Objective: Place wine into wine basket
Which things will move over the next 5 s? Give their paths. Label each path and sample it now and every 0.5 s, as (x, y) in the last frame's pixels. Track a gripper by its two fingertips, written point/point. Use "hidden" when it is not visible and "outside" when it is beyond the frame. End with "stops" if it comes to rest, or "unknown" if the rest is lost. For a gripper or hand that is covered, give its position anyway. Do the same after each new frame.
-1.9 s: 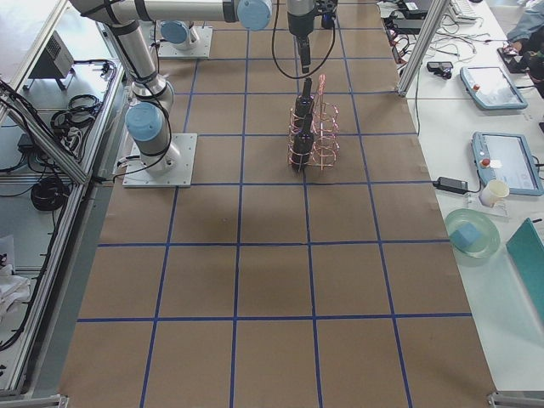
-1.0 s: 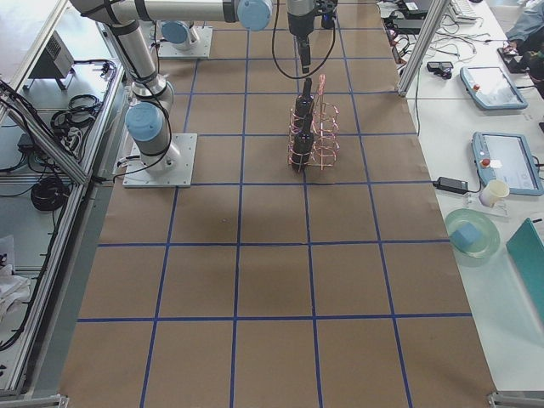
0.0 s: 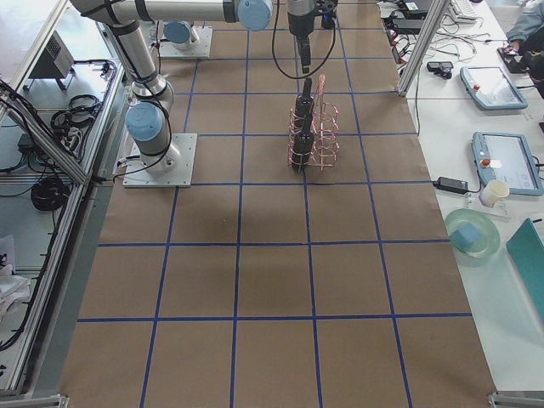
dark wine bottle: hidden hidden hidden hidden hidden hidden hidden hidden hidden (314, 15) (299, 31)
robot's left gripper: outside outside outside outside outside outside outside outside outside outside (303, 4)/(304, 8)

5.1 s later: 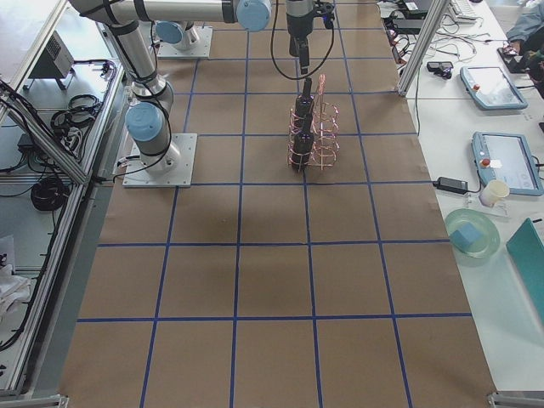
dark wine bottle: (296, 35) (293, 45) (290, 55) (289, 61) (289, 63) stops
robot's left gripper: (300, 7)/(301, 11) (295, 25)/(295, 29) (290, 35)/(290, 39) (290, 38)/(290, 42) (291, 41)/(292, 45) (291, 38)/(292, 47) (303, 10)/(306, 22) outside outside outside outside
robot's right gripper: (300, 57)/(303, 75) (300, 57)/(304, 75) (300, 57)/(304, 75) (300, 57)/(304, 75) (300, 57)/(304, 75) (301, 56)/(304, 74) (302, 45)/(304, 64) (294, 31)/(295, 47) (292, 20)/(290, 35) (296, 25)/(294, 39) (294, 38)/(293, 50)

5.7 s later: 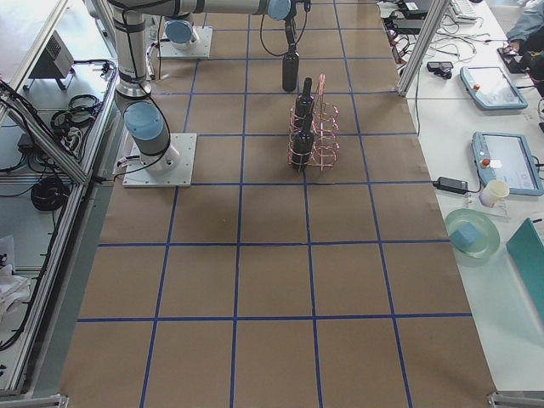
dark wine bottle: (290, 67) (287, 65) (285, 64) (282, 62) (283, 71) (285, 80) (298, 90) (301, 98) (302, 102) (303, 106) (305, 109)
robot's right gripper: (293, 38)/(292, 49) (292, 41)/(292, 48) (292, 39)/(291, 44) (286, 36)/(286, 40) (283, 38)/(282, 43) (291, 50)/(290, 55) (303, 62)/(302, 68) (305, 69)/(305, 75) (307, 73)/(308, 79) (308, 75)/(309, 81) (308, 77)/(310, 83)

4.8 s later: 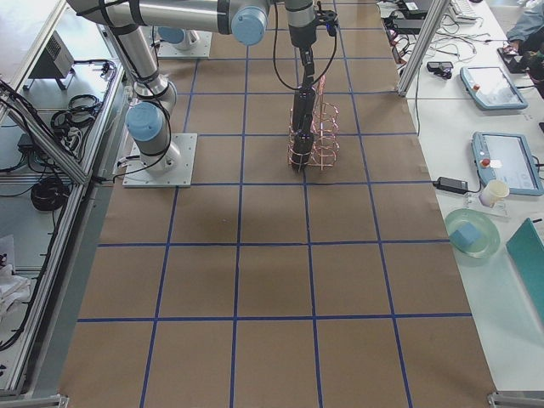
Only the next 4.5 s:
dark wine bottle: (304, 108) (305, 110) (306, 112) (306, 114) (305, 117) (305, 120) (305, 124) stops
robot's right gripper: (308, 77)/(310, 83) (309, 77)/(310, 83) (311, 80)/(313, 86) (310, 84)/(312, 91) (308, 90)/(310, 96) (308, 97)/(310, 102) (308, 100)/(310, 106) (309, 100)/(311, 107) (311, 76)/(315, 93) (290, 47)/(292, 63)

